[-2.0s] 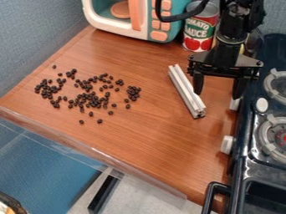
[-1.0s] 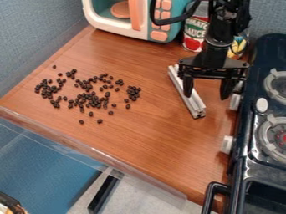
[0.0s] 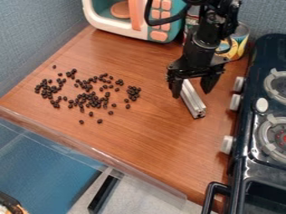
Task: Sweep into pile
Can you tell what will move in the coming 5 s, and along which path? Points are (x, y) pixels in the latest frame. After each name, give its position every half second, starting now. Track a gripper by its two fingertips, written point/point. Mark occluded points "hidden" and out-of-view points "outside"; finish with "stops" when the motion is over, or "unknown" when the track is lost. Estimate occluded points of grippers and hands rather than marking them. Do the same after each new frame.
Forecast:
silver metal bar: (187, 91) (187, 91) (185, 91) (164, 79) (120, 73) (73, 61) (50, 58) (43, 63) (37, 67) (33, 70) (31, 74)
black robot gripper: (176, 98)/(206, 93) (177, 103)/(198, 97) (181, 103)/(195, 98) (156, 89)/(173, 87) (110, 79)/(125, 83) (62, 66)/(76, 73) (39, 64)/(52, 70) (33, 68)/(45, 74) (27, 72)/(39, 79) (23, 75)/(36, 82) (22, 79)/(34, 85)

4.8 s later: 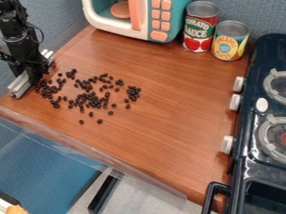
silver metal bar: (31, 74) (31, 74) (41, 79) (53, 85) (63, 91) (73, 97) (83, 103) (94, 107) (94, 95) (89, 76) (75, 56)
dark coffee beans: (88, 92) (88, 92) (88, 93) (91, 94) (95, 97) (100, 100) (105, 103) (113, 108) (119, 109) (123, 110) (123, 110)
black robot gripper: (22, 79)/(34, 85) (22, 79)/(34, 85) (31, 85)/(44, 90) (43, 91)/(56, 97) (53, 97)/(67, 102) (63, 104)/(78, 108) (73, 110)/(88, 114) (83, 115)/(99, 119) (83, 103)/(100, 105) (77, 83)/(95, 85) (64, 62)/(79, 67)

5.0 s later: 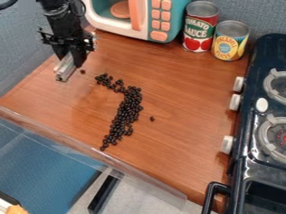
silver metal bar: (75, 56) (75, 50) (75, 55) (77, 63) (86, 72) (98, 82) (108, 93) (115, 102) (117, 108) (110, 94) (103, 59)
dark coffee beans: (123, 110) (123, 110) (123, 110) (123, 110) (124, 111) (125, 111) (128, 114) (131, 117) (134, 119) stops
black robot gripper: (64, 62)/(79, 67) (64, 54)/(76, 60) (66, 57)/(75, 65) (69, 65)/(76, 74) (78, 75)/(85, 84) (89, 86)/(97, 94) (99, 96)/(107, 105) (106, 105)/(114, 115) (107, 112)/(116, 121) (99, 98)/(110, 107) (93, 64)/(103, 73)

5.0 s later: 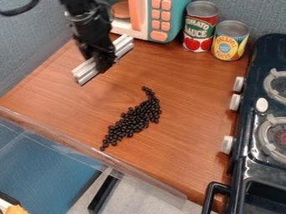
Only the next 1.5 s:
silver metal bar: (103, 59) (121, 54) (130, 61) (131, 76)
black robot gripper: (93, 64)/(103, 73) (112, 58)/(118, 67) (122, 64)/(125, 73) (123, 78)/(126, 88)

